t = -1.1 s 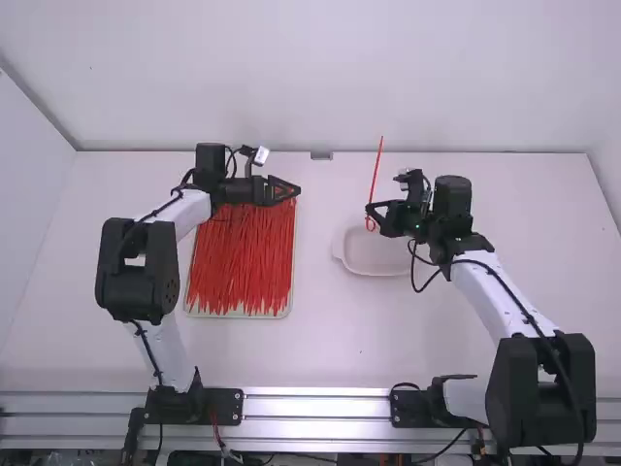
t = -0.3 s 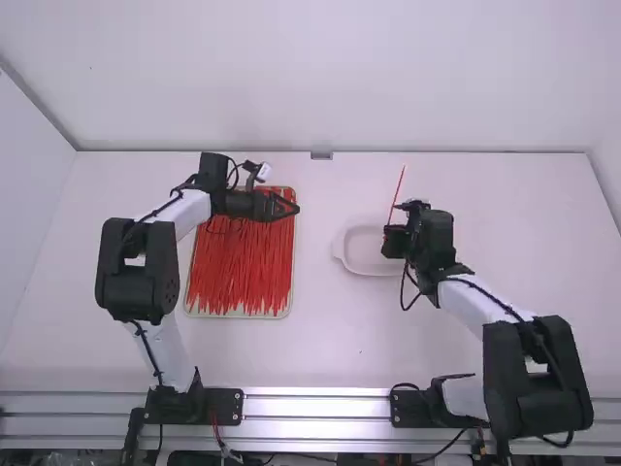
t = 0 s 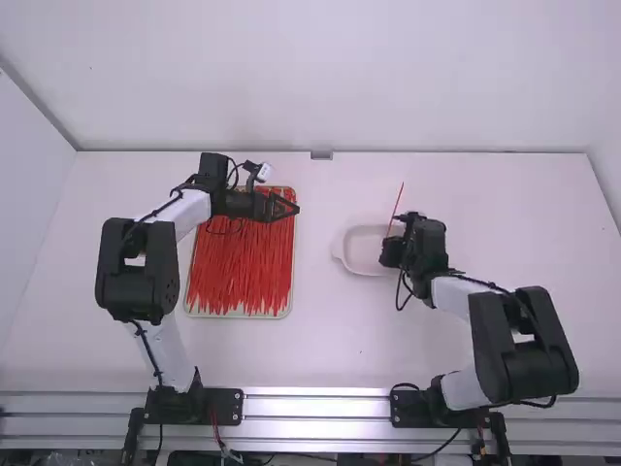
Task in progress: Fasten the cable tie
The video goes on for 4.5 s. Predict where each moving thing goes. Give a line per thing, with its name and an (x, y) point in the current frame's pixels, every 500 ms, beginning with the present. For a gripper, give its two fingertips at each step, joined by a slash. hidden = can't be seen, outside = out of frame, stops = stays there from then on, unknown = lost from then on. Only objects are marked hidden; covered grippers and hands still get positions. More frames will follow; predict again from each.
red cable tie: (390, 225) (379, 240) stops
robot's left gripper: (286, 209)/(299, 210) (283, 209)/(297, 210) (253, 207)/(274, 210) (233, 209)/(262, 212) (238, 209)/(266, 213) (227, 209)/(251, 213) (202, 212)/(216, 213) (204, 250)/(204, 250) (208, 276)/(208, 276) (205, 271)/(205, 271)
robot's right gripper: (384, 240)/(384, 240) (367, 236)/(399, 241) (374, 231)/(408, 234) (383, 232)/(420, 235) (393, 243)/(428, 246) (421, 273)/(447, 274) (431, 278)/(441, 278) (443, 267)/(444, 267) stops

